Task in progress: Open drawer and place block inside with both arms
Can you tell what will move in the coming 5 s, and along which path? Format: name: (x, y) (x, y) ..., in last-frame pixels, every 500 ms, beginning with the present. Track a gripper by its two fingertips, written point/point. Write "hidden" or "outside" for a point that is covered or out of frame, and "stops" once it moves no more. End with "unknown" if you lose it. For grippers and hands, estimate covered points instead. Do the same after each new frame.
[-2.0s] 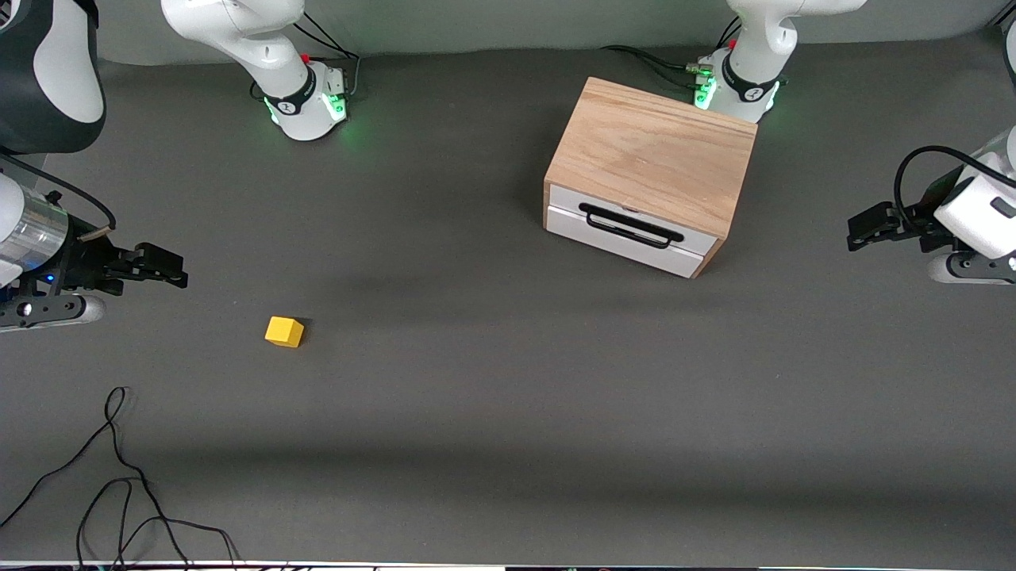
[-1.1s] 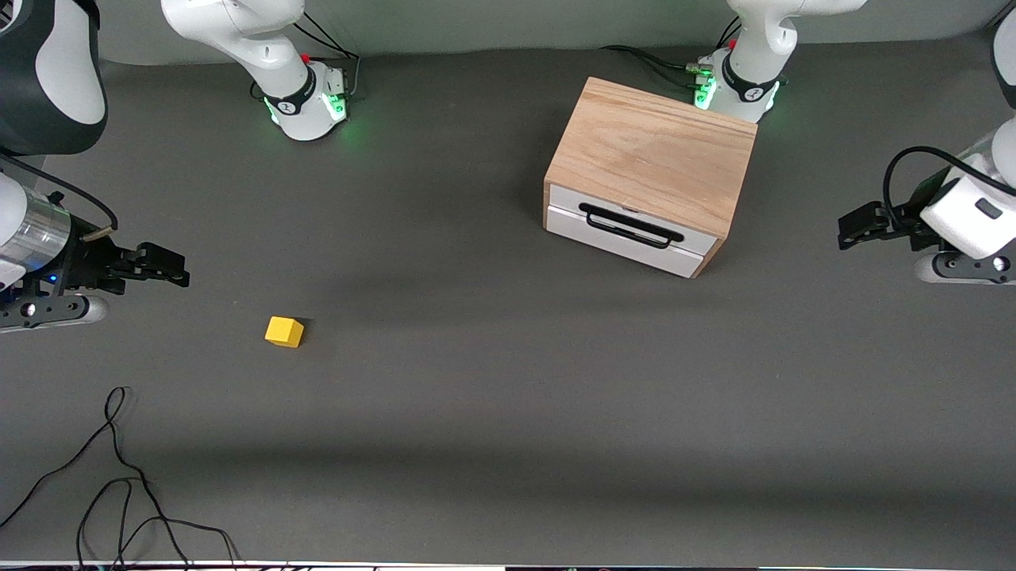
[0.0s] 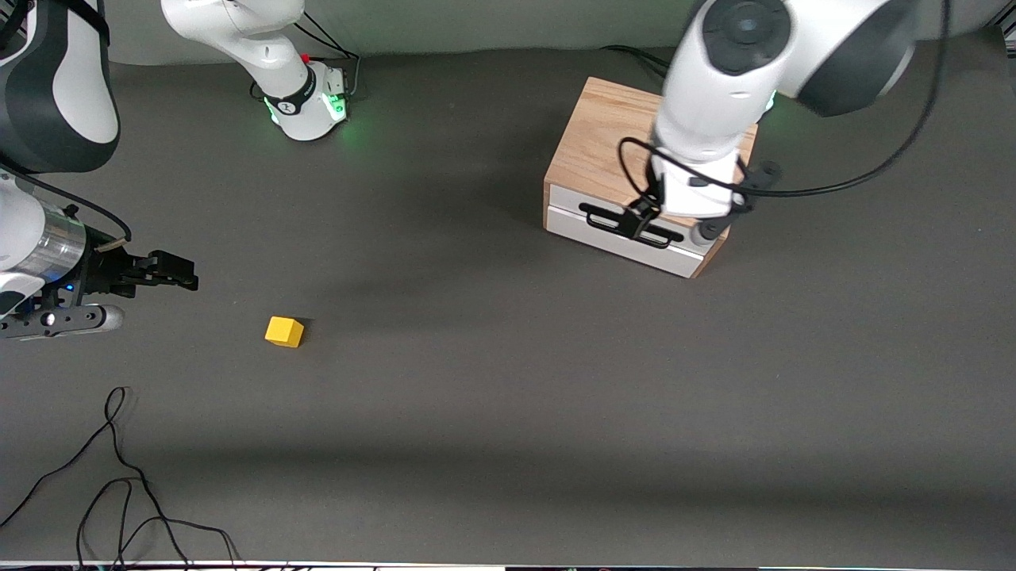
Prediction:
robot's left gripper: (638, 232)/(679, 194) (612, 222)/(637, 174) (615, 200)/(639, 149) (612, 201)/(635, 151) (610, 236)/(630, 190) (612, 252)/(631, 208) (616, 266)/(633, 222) (616, 270)/(630, 227) (616, 272)/(630, 230) (612, 275)/(627, 233) (609, 283)/(624, 241)
robot's right gripper: (137, 291)/(194, 285) (137, 292)/(194, 287) (135, 293)/(193, 287) (136, 292)/(194, 286) (134, 292)/(191, 286) (162, 309)/(216, 303) (216, 328)/(264, 322) (245, 331)/(287, 328) (257, 327)/(297, 325) stops

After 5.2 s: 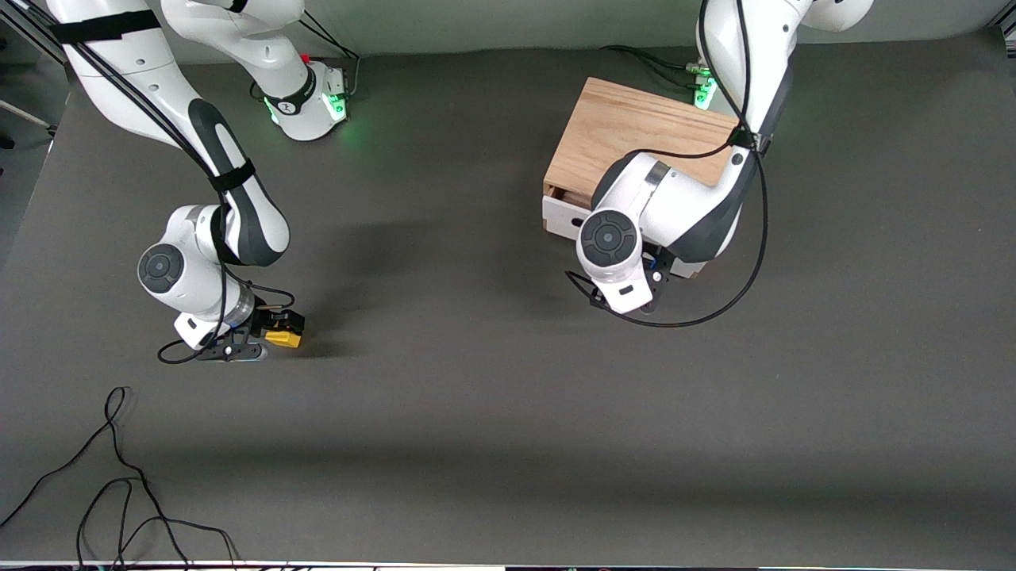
yellow block: (284, 332) (284, 332) (282, 336) (274, 345) (252, 354) (230, 352) (272, 330) (350, 300) (493, 253) (562, 241) (583, 244)
white-fronted wooden drawer: (635, 209) (629, 225) (624, 238) (619, 251) (615, 262) stops
robot's left gripper: (604, 291)/(620, 250) (595, 313)/(612, 271) (590, 323)/(607, 281) (585, 342)/(602, 300) (578, 355)/(595, 312) (574, 365)/(591, 322) (607, 394)/(625, 347) (729, 390)/(763, 346) (824, 333)/(880, 308) (859, 284)/(923, 274) (864, 269)/(931, 264)
robot's right gripper: (259, 333)/(298, 331) (266, 334)/(295, 333) (268, 337)/(292, 336) (260, 346)/(285, 345) (238, 361)/(265, 358) (208, 359)/(238, 355) (224, 344)/(255, 338) (336, 299)/(369, 297) (481, 255)/(514, 259) (549, 247)/(579, 253) (564, 247)/(592, 252)

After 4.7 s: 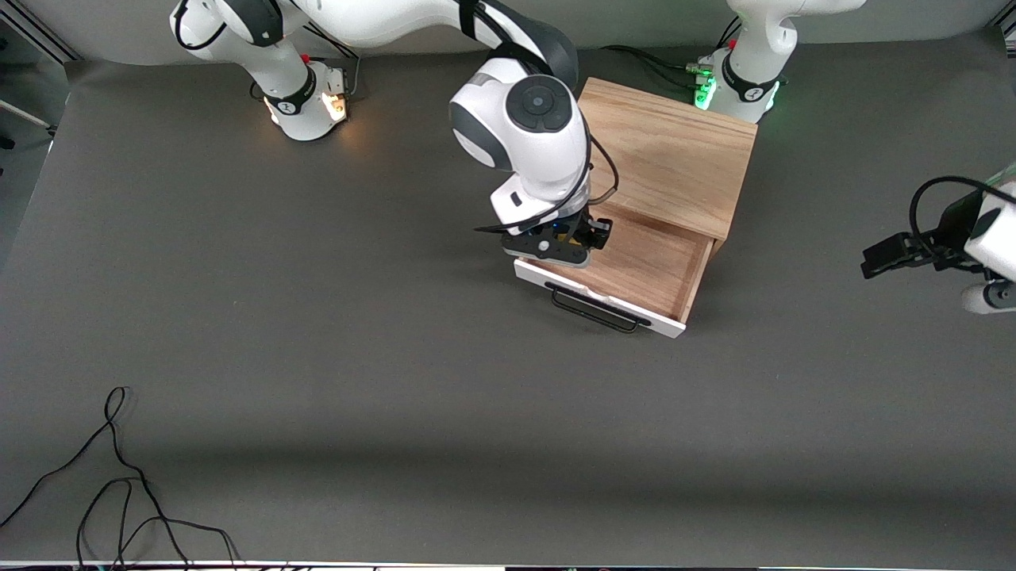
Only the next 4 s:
robot's left gripper: (867, 272)/(933, 264) (865, 265)/(933, 263) (860, 259)/(928, 260) (854, 257)/(922, 259) (854, 254)/(923, 256) stops
robot's right gripper: (557, 245)/(586, 251) (566, 247)/(594, 253) (574, 246)/(600, 252) (571, 241)/(616, 252) (503, 252)/(556, 264) (336, 280)/(394, 285) (192, 279)/(248, 278) (158, 275)/(213, 274) (150, 284)/(208, 281)

